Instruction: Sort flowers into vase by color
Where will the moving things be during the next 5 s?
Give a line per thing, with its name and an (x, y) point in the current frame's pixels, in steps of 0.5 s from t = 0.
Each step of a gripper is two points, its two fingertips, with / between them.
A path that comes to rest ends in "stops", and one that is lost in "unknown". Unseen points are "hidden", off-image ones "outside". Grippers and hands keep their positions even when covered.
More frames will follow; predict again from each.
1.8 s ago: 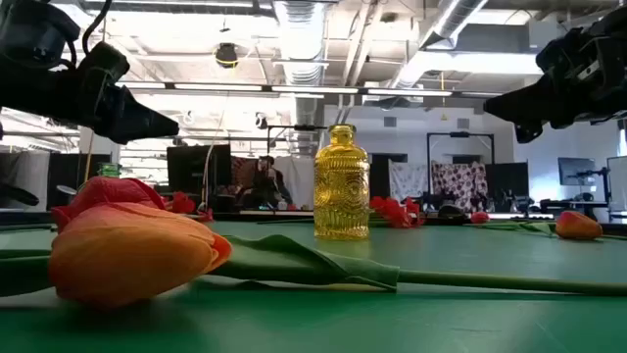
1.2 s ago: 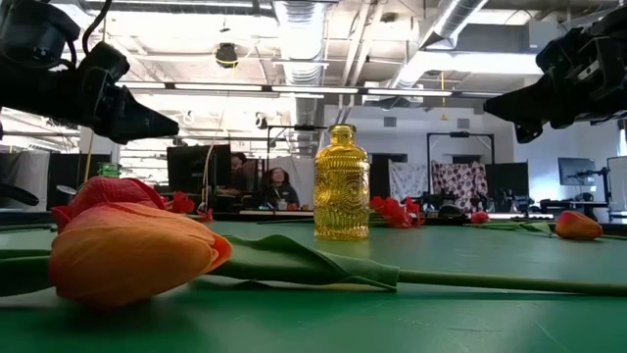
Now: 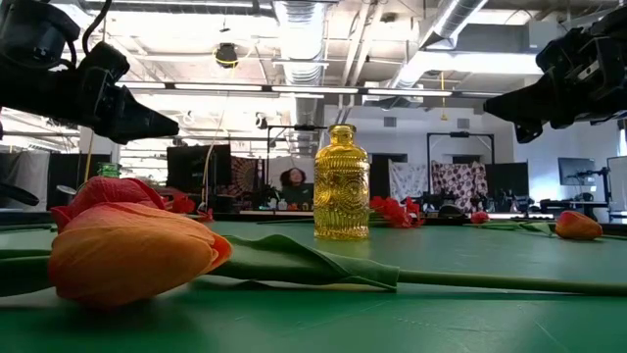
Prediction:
red flower bunch: (366, 215) (366, 215) (366, 215) (366, 215) (366, 215) (366, 215) (366, 215) (366, 215) (366, 215) (358, 213) (367, 157)
robot's left gripper: (178, 133)/(177, 129) (178, 133)/(177, 129) (177, 136)/(180, 120) (177, 132)/(182, 117) (203, 108)/(209, 100) (286, 123)/(292, 118) (314, 177)/(320, 175) (298, 203)/(304, 205) (289, 224)/(293, 225) (286, 223)/(286, 223) (306, 173)/(306, 173)
robot's right gripper: (487, 109)/(485, 112) (487, 109)/(485, 112) (485, 96)/(483, 99) (476, 93)/(475, 96) (459, 89)/(459, 92) (435, 83)/(436, 85) (433, 91)/(434, 94) (430, 110)/(430, 112) (428, 117)/(428, 119) (428, 116)/(428, 118) (424, 103)/(424, 106)

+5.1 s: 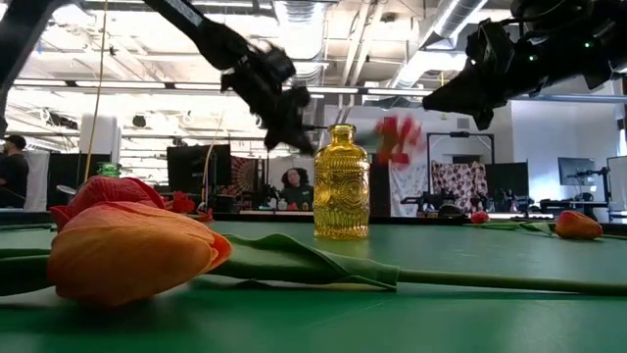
red flower bunch: (369, 143) (335, 61) hidden hidden hidden (208, 25) (238, 28) (269, 30) (294, 31) (297, 28) (299, 25)
robot's left gripper: (313, 151)/(313, 151) (290, 90)/(290, 90) (265, 32)/(265, 32) outside (183, 29)/(182, 29) (191, 63)/(191, 63) (215, 50)/(215, 50) (268, 38)/(268, 38) (291, 44)/(291, 44) (290, 46)/(290, 46) (289, 63)/(289, 59)
robot's right gripper: (424, 102)/(424, 105) (421, 94)/(421, 97) (412, 84)/(412, 87) (391, 92)/(391, 95) (350, 71)/(351, 74) (332, 58)/(332, 61) (292, 47)/(293, 58) (287, 20)/(289, 43) (286, 21)/(288, 45) (296, 23)/(296, 32) (297, 32)/(297, 35)

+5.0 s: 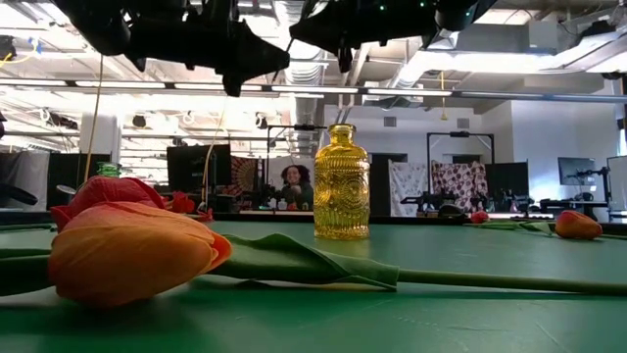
red flower bunch: (299, 25) (335, 17) (345, 20) (341, 29) (346, 39) (356, 48) (364, 66) (359, 82) stops
robot's left gripper: (289, 63)/(289, 59) (253, 89)/(256, 80) (247, 91)/(249, 82) (244, 97)/(247, 88) (243, 98)/(247, 89) (243, 99)/(247, 90) (243, 99)/(246, 91) (238, 107)/(242, 100) (189, 144)/(202, 137) (141, 193)/(156, 191) (126, 219)/(141, 221)
robot's right gripper: (297, 32)/(297, 35) (330, 29)/(330, 32) (346, 36)/(346, 39) (336, 63)/(337, 66) (343, 73)/(344, 75) (350, 105)/(351, 107) (352, 107)/(355, 116) (359, 103)/(363, 124) (394, 107)/(395, 123) (433, 128)/(429, 140) (437, 128)/(432, 140)

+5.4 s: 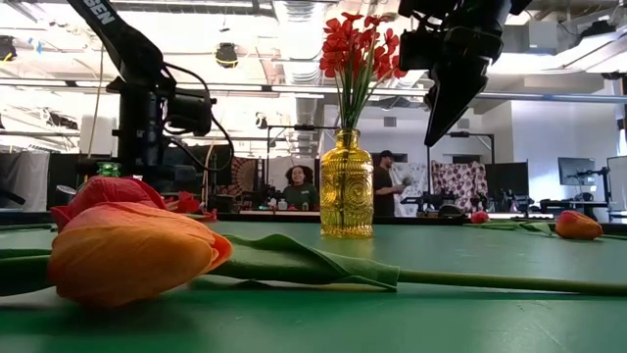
red flower bunch: (181, 208) (201, 178) (219, 129) (241, 41) (237, 11) hidden hidden hidden (336, 30) (344, 46) (355, 59)
yellow glass vase: (346, 186) (346, 186) (346, 186) (346, 186) (346, 186) (346, 186) (346, 186) (345, 186) (340, 186) (332, 186) (345, 186)
robot's left gripper: (131, 225)/(142, 226) (147, 215)/(148, 215) (211, 140)/(211, 140) (243, 53)/(243, 52) outside outside outside (337, 16)/(337, 15) (341, 35)/(341, 35) (346, 72)/(346, 71) (353, 101)/(353, 101)
robot's right gripper: (437, 132)/(432, 143) (434, 133)/(430, 144) (430, 131)/(426, 142) (440, 135)/(437, 146) (507, 135)/(511, 148) (526, 97)/(515, 107) (480, 67)/(479, 85) (470, 61)/(471, 82) (464, 67)/(466, 85) stops

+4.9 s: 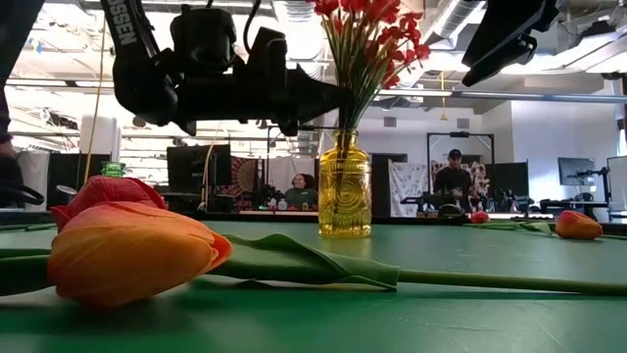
robot's left gripper: (353, 94)/(353, 94) (352, 114)/(352, 114) (352, 116)/(354, 108) (353, 115)/(353, 104) (312, 120)/(310, 113) (205, 61)/(204, 39) (21, 97)/(35, 86) outside outside outside outside

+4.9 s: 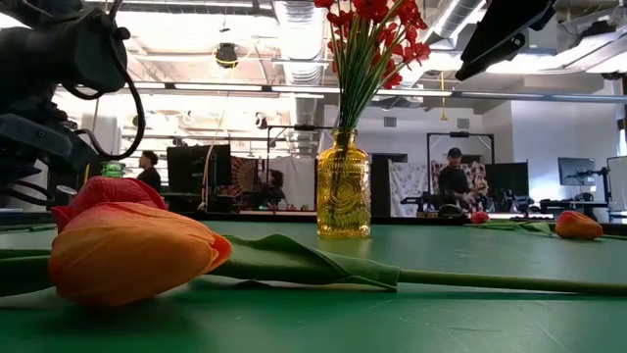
green-stemmed flower: (22, 227) (22, 227) (23, 218) (32, 169) (38, 102) hidden hidden hidden hidden hidden hidden
robot's left gripper: outside outside outside outside (58, 109)/(58, 109) (83, 10)/(83, 10) outside outside outside outside outside
robot's right gripper: (468, 61)/(462, 80) (468, 62)/(462, 80) (470, 63)/(464, 81) (470, 63)/(464, 81) (468, 61)/(461, 79) (451, 32)/(439, 53) (434, 7)/(413, 14) outside outside outside outside/(364, 4)

